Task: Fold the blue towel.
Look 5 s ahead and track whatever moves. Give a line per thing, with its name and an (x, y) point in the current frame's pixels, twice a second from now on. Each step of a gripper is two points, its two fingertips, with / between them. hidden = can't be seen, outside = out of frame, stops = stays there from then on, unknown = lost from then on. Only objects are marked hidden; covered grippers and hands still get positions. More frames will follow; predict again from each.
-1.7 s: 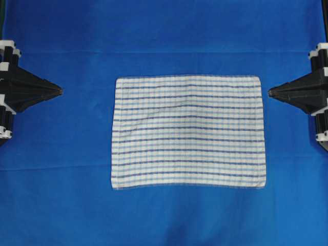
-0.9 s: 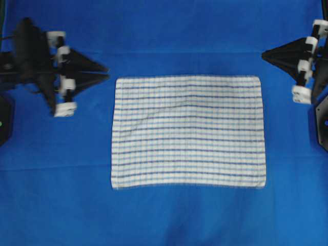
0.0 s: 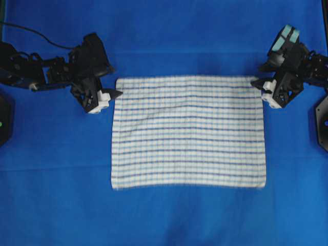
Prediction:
blue-striped white towel: (189, 132) (189, 131) (189, 130) (189, 128) (188, 131) (188, 147) (188, 154) stops
robot's left gripper: (117, 68)/(125, 94) (118, 73)/(123, 87) (119, 85)/(120, 88) (119, 77)/(120, 80) (119, 85)/(120, 88) (116, 128)/(116, 132) (116, 157)/(116, 160) (120, 154)/(118, 165) (119, 144)/(115, 169) (122, 120)/(122, 144) (121, 124)/(122, 147)
robot's right gripper: (251, 88)/(263, 66) (252, 83)/(260, 70) (253, 80)/(258, 72) (255, 71)/(260, 63) (256, 83)/(260, 74) (258, 131)/(260, 122) (265, 157)/(265, 148) (262, 161)/(262, 151) (262, 170)/(261, 140) (256, 134)/(263, 106) (254, 138)/(260, 111)

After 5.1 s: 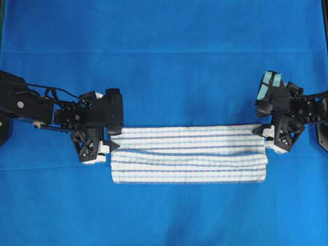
blue-striped white towel: (188, 154) (188, 153) (189, 147) (190, 137) (191, 123) (198, 115) (207, 107) (213, 105) (232, 105) (211, 106) (189, 107)
robot's left gripper: (121, 124)/(122, 147) (116, 128)/(116, 143) (113, 134)/(114, 137) (117, 127)/(117, 131) (117, 124)/(117, 128) (145, 160)/(144, 164) (199, 181)/(199, 185) (226, 176)/(225, 181) (247, 173)/(246, 177) (206, 169)/(205, 173) (179, 172)/(178, 176)
robot's right gripper: (253, 138)/(260, 112) (254, 132)/(259, 117) (257, 126)/(259, 118) (265, 116)/(267, 107) (269, 111)/(271, 102) (252, 70)/(256, 61) (221, 31)/(225, 23) (213, 26)/(217, 17) (228, 27)/(233, 18) (198, 32)/(203, 24) (175, 33)/(179, 25)

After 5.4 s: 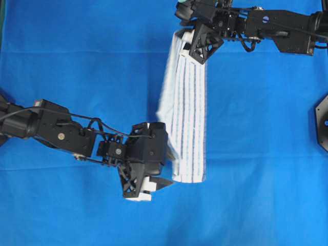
blue-striped white towel: (184, 108) (178, 109) (178, 109) (178, 109) (178, 109) (178, 109) (178, 109) (178, 108) (179, 107) (179, 112) (178, 131)
robot's left gripper: (179, 160)/(176, 184) (148, 137)/(146, 167) (129, 78)/(133, 107) (134, 66)/(139, 93) (153, 28)/(163, 52) (156, 24)/(167, 45) (157, 30)/(165, 44) (161, 38)/(162, 41) (163, 27)/(164, 31) (162, 52)/(163, 56) (157, 117)/(157, 120)
robot's right gripper: (173, 41)/(184, 18) (197, 49)/(209, 22) (220, 100)/(226, 70) (218, 83)/(227, 56) (203, 49)/(216, 26) (198, 51)/(210, 30) (200, 51)/(209, 35) (201, 49)/(205, 41) (205, 38)/(210, 30) (206, 60)/(210, 52) (210, 119)/(211, 109)

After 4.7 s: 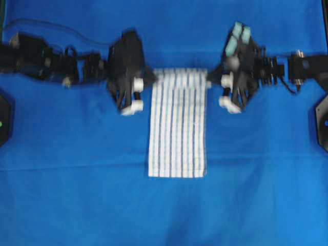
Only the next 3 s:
blue-striped white towel: (178, 122) (178, 136) (178, 140) stops
robot's left gripper: (160, 76)/(161, 79) (156, 141)/(155, 145) (152, 163)/(152, 167) (152, 158)/(150, 174) (144, 138)/(140, 166) (102, 114)/(96, 145) (54, 86)/(51, 116)
robot's right gripper: (208, 83)/(211, 74) (211, 138)/(212, 128) (207, 161)/(207, 151) (204, 170)/(204, 152) (204, 169)/(203, 136) (253, 149)/(249, 111) (287, 124)/(285, 88)

